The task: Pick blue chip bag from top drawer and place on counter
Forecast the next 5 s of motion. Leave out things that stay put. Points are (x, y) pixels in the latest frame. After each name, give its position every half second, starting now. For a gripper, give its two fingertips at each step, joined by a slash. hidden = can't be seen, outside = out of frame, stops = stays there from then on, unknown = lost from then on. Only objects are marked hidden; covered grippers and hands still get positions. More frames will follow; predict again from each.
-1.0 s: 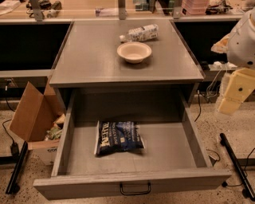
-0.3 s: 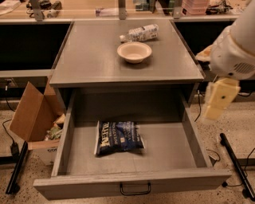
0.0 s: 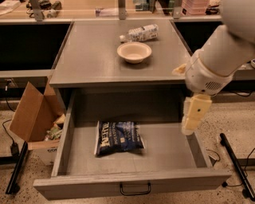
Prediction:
blue chip bag: (119, 137) (119, 137) (119, 137) (119, 137) (119, 137) (119, 137) (119, 137) (119, 137) (119, 133) (119, 118) (118, 106)
robot gripper: (187, 133)/(173, 72) (165, 142)/(151, 88) (148, 148)/(137, 100) (141, 150)/(133, 104) (139, 151)/(131, 106) (135, 149)/(129, 111) (132, 147)/(127, 116) (128, 141)/(125, 121) (127, 134)/(126, 125) (127, 120)/(126, 110) (127, 108)/(126, 98)

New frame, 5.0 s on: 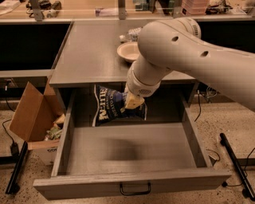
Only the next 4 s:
blue chip bag: (118, 106) (116, 100) (109, 86) (101, 68) (92, 51) (88, 47) (86, 46) (85, 45) (87, 50)
robot gripper: (127, 108)/(126, 98) (125, 103)/(124, 93) (118, 90)/(117, 80) (110, 72)/(109, 63) (101, 55)/(101, 46) (97, 51)/(97, 43) (95, 51)/(96, 43) (94, 49)/(94, 42) (92, 52)/(94, 38)

